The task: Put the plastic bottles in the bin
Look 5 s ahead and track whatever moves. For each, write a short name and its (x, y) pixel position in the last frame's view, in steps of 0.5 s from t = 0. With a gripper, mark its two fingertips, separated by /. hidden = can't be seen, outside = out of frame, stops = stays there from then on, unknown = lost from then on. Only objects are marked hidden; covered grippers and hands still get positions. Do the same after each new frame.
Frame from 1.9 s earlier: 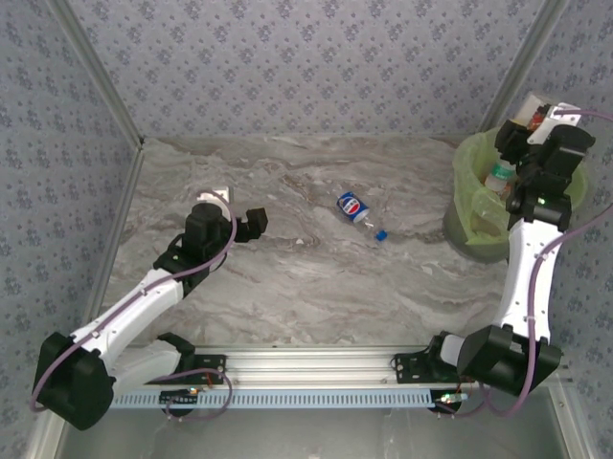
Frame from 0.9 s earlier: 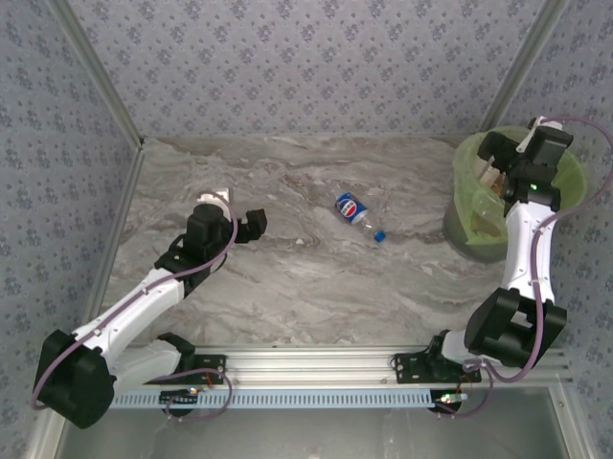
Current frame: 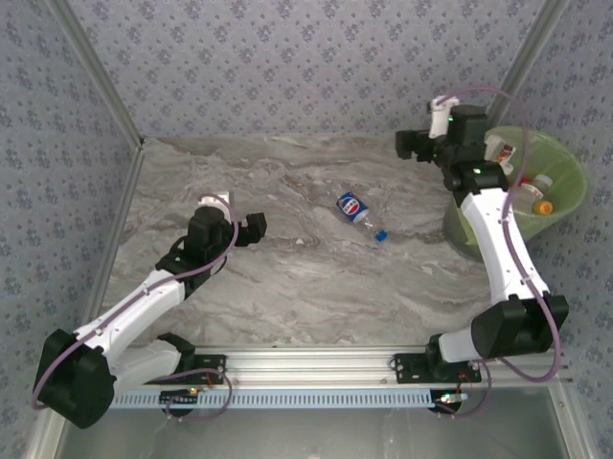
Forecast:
Pepsi bottle with blue cap: (356, 211) (356, 211) (357, 212) (357, 212) (358, 212) (360, 212) (362, 212) (366, 206) (373, 196) (380, 186) (432, 158)
robot's left gripper: (227, 217)/(259, 215) (227, 218)/(259, 214) (226, 220)/(257, 214) (220, 226)/(251, 219) (219, 226)/(250, 218) (218, 227)/(249, 219) (219, 227)/(250, 219) (220, 229)/(251, 221) (230, 232)/(260, 226) (265, 223)/(293, 225) (288, 221)/(314, 227)
robot's right gripper: (404, 135)/(443, 131) (350, 174)/(380, 160) (338, 197)/(364, 184) (335, 215)/(359, 201) (336, 215)/(356, 201) (339, 217)/(358, 205) (346, 214)/(357, 208) (351, 203)/(363, 196) (357, 192)/(369, 186) (365, 173)/(378, 170) (417, 147)/(432, 145)

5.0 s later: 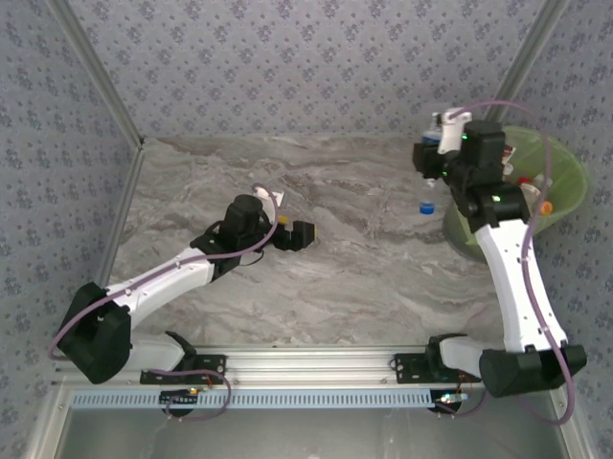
Pepsi bottle with blue cap: (432, 158) (510, 143) (529, 144) (549, 145) (558, 151) (557, 165) (556, 179) (556, 184) stops
robot's left gripper: (288, 221)/(314, 227) (292, 220)/(318, 227) (293, 217)/(319, 224) (295, 216)/(320, 224) (298, 217)/(323, 224) (300, 218)/(325, 224) (301, 216)/(326, 222) (285, 208)/(314, 213) (198, 209)/(234, 201) (138, 250)/(172, 234) (159, 232)/(191, 222)
robot's right gripper: (418, 146)/(434, 145) (501, 132)/(519, 136) (548, 122)/(567, 128) (550, 127)/(570, 133) (557, 137)/(578, 142) (550, 161)/(580, 171) (519, 157)/(563, 169) (453, 140)/(496, 139) (384, 174)/(417, 161) (384, 212)/(416, 204) (389, 221)/(421, 217)

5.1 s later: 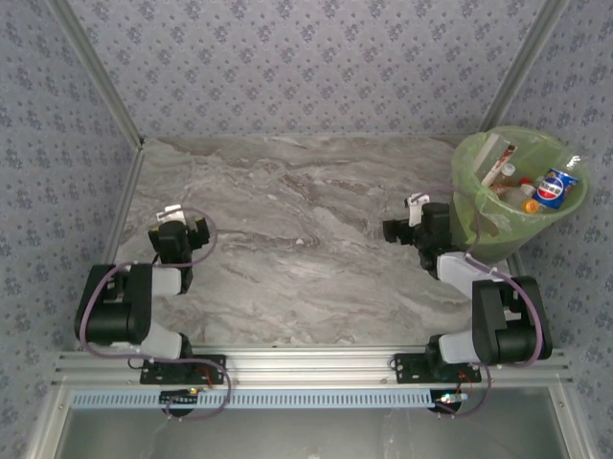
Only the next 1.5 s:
robot's right gripper: (390, 221)/(421, 217) (403, 221)/(436, 218) stops

